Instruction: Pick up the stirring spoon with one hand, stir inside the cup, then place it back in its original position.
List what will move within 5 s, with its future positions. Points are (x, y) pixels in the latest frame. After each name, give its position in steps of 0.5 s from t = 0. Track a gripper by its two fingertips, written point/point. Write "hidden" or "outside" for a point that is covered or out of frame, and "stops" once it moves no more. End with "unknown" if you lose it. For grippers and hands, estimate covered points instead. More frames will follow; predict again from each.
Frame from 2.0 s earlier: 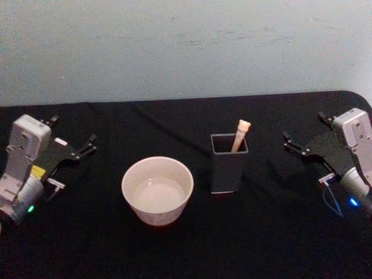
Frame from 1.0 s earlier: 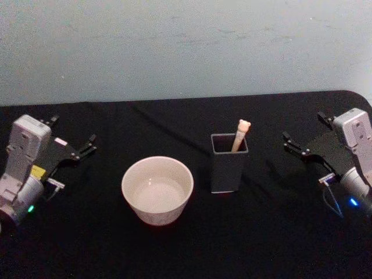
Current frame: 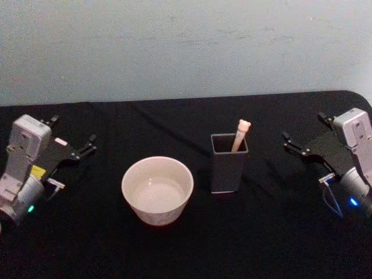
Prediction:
metal spoon with beige handle: (234, 151) (234, 151) (234, 151) (234, 151) (234, 151) (234, 151) (234, 151) (235, 151) (233, 146) (231, 128) (239, 106)
robot's right gripper: (287, 135)/(321, 116) (283, 135)/(316, 116) (267, 141)/(294, 122) (243, 143)/(265, 123) (230, 137)/(250, 117) (228, 137)/(248, 117) (231, 133)/(245, 119) (237, 129)/(242, 124) (234, 127)/(239, 123) (234, 107)/(239, 101) (246, 83)/(251, 76)

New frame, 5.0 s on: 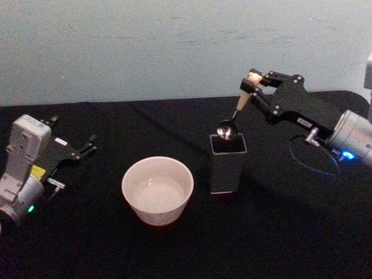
metal spoon with beige handle: (239, 106) (228, 94) (188, 117) (165, 146) (159, 161) (158, 167) (167, 168) (172, 175) (170, 170) (168, 165) (170, 167)
robot's right gripper: (246, 83)/(251, 76) (236, 68)/(242, 62) (186, 95)/(191, 87) (161, 127)/(165, 118) (153, 146)/(157, 137) (151, 150)/(154, 141) (163, 149)/(166, 141) (166, 162)/(169, 153) (150, 164)/(153, 155) (152, 143)/(156, 135) (170, 145)/(173, 137)

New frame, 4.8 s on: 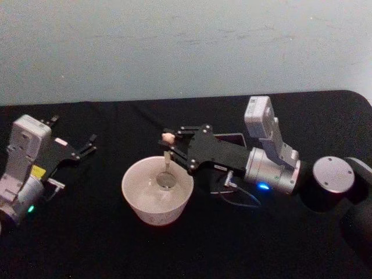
metal spoon with beige handle: (167, 162) (174, 173) (159, 182) (163, 168) (172, 167) (169, 181) (166, 182) (168, 172) (169, 164) (163, 166) (157, 169)
robot's right gripper: (163, 142)/(167, 134) (170, 153)/(174, 145) (154, 163)/(157, 154) (155, 144)/(159, 136) (171, 147)/(175, 139) (167, 165)/(171, 156) (149, 163)/(152, 154) (151, 146)/(155, 138) (169, 144)/(173, 136) (169, 161)/(173, 153) (150, 167)/(154, 158)

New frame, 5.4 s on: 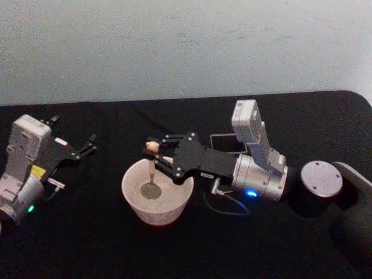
metal spoon with beige handle: (152, 171) (160, 159) (171, 143) (195, 117) (228, 112) (239, 116) (232, 132) (227, 149) (226, 158) (226, 159) (226, 153)
robot's right gripper: (146, 151)/(150, 143) (158, 142)/(162, 134) (168, 119)/(173, 111) (195, 93)/(200, 85) (234, 88)/(240, 80) (241, 93)/(247, 85) (233, 111)/(238, 104) (226, 127)/(231, 121) (224, 139)/(229, 132) (224, 139)/(229, 133) (219, 144)/(232, 128)

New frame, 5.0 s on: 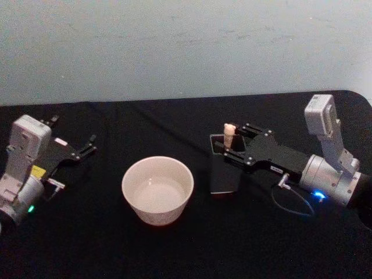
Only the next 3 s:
robot's right gripper: (219, 144)/(232, 128) (215, 150)/(236, 122) (243, 89)/(274, 66) (264, 120)/(296, 105) (261, 128)/(292, 114) stops

